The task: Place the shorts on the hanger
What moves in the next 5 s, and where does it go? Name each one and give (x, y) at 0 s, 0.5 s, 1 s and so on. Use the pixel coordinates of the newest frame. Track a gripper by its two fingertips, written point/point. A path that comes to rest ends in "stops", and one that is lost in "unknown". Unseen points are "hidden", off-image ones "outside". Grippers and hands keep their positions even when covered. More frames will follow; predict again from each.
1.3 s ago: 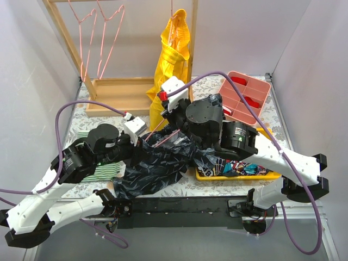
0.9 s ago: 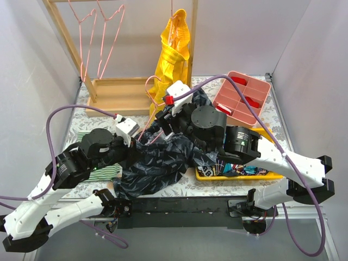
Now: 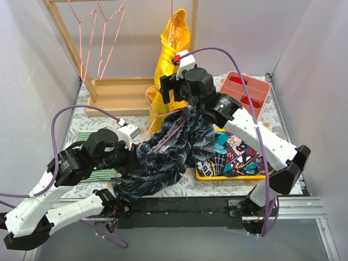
dark leaf-patterned shorts: (164, 154) (160, 160) (159, 154) (153, 145) (128, 124) (128, 113) (139, 101) (141, 85) (143, 78) (145, 78) (144, 81)
pink wire hanger: (159, 123) (153, 129) (143, 123) (124, 113) (105, 89) (120, 73) (132, 55) (132, 34) (137, 27) (141, 29) (140, 32)
yellow shorts: (168, 72) (168, 73) (172, 73) (177, 76) (179, 80) stops
robot's left gripper: (141, 166)/(143, 167) (135, 171)/(136, 172) (129, 169)/(130, 169) (121, 158)/(123, 158) (103, 133)/(105, 133) (125, 118)/(127, 119) (127, 102)/(129, 102) (130, 74)/(131, 74) (133, 64)/(135, 64) (138, 67)/(139, 67) (128, 63)/(144, 63)
robot's right gripper: (160, 90)/(179, 81) (159, 105)/(174, 99) (182, 99)/(182, 99) (196, 96)/(196, 96) (199, 95)/(199, 95) (200, 95)/(200, 95) (200, 94)/(200, 94) (199, 95)/(199, 95) (198, 95)/(198, 95) (198, 96)/(198, 96) (189, 99)/(201, 97)

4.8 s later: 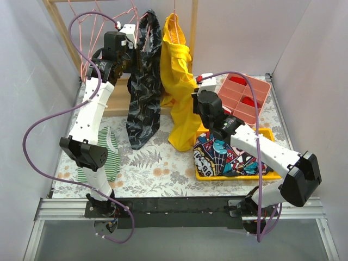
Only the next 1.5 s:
robot's left gripper: (136, 66)/(141, 66) (118, 60)/(141, 60) (151, 115)/(173, 119) (151, 151)/(170, 152)
robot's right gripper: (196, 97)/(198, 97) (182, 101)/(199, 98) (190, 112)/(208, 108) (203, 141)/(220, 138)

